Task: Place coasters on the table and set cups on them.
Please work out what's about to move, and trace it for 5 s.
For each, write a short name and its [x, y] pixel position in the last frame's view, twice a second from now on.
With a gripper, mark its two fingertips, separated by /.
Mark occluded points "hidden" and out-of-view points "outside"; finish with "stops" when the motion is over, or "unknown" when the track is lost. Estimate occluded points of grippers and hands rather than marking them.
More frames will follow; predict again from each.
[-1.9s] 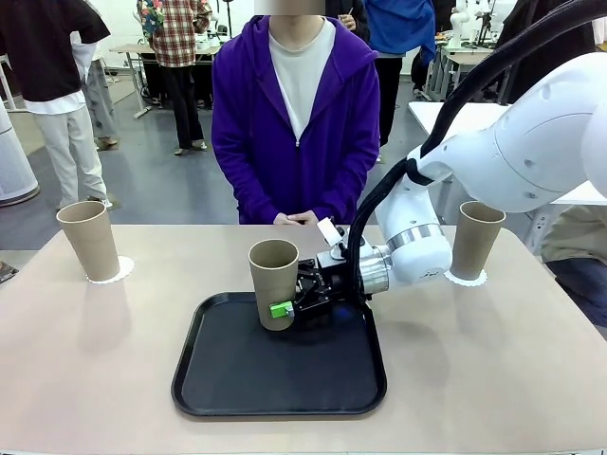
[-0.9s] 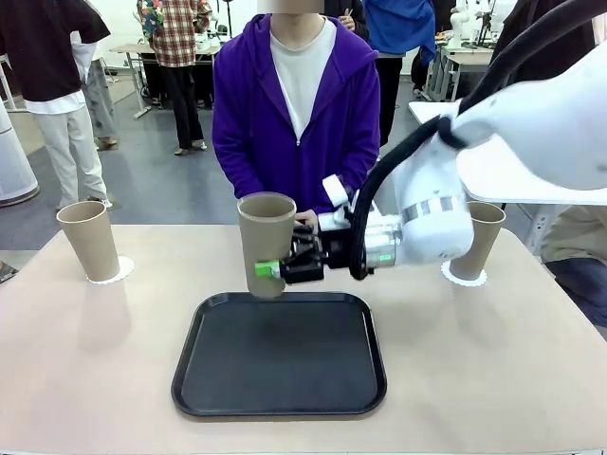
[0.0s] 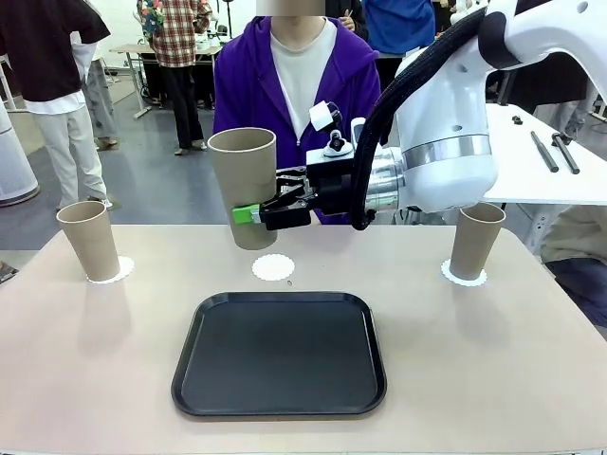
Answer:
brown paper cup: [247, 187] [276, 172] [276, 180] [277, 189] [277, 194] [277, 199] [276, 213] [274, 224] [271, 229] [268, 234] [269, 235]
robot's right gripper: [243, 195]/[235, 216] [270, 179]/[263, 194] [262, 195]/[262, 208] [269, 196]/[270, 207] [271, 203]/[271, 214] [271, 203]/[271, 214] [266, 222]/[270, 237] [266, 227]/[270, 242] [263, 233]/[266, 248] [261, 237]/[264, 252] [262, 237]/[266, 254]

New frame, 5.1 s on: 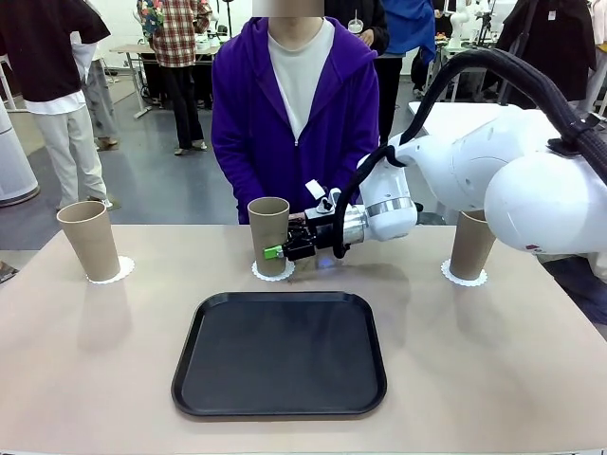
robot's right gripper: [262, 238]/[265, 253] [264, 242]/[268, 258] [264, 245]/[269, 261] [269, 245]/[272, 262] [276, 241]/[280, 257] [289, 242]/[292, 257] [321, 212]/[309, 224] [342, 202]/[316, 217] [352, 201]/[321, 217] [349, 196]/[317, 211] [349, 195]/[317, 211]

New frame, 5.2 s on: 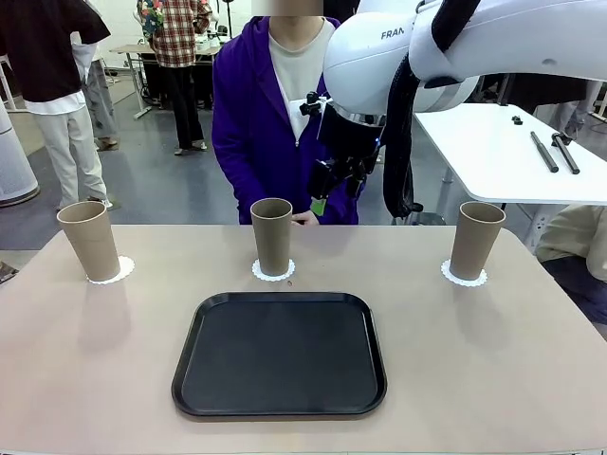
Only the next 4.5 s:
robot's right gripper: [349, 196]/[318, 211] [445, 216]/[405, 225] [530, 231]/[482, 233] [525, 235]/[478, 233] [554, 256]/[538, 221] [554, 273]/[558, 232] [556, 289]/[561, 251] stops

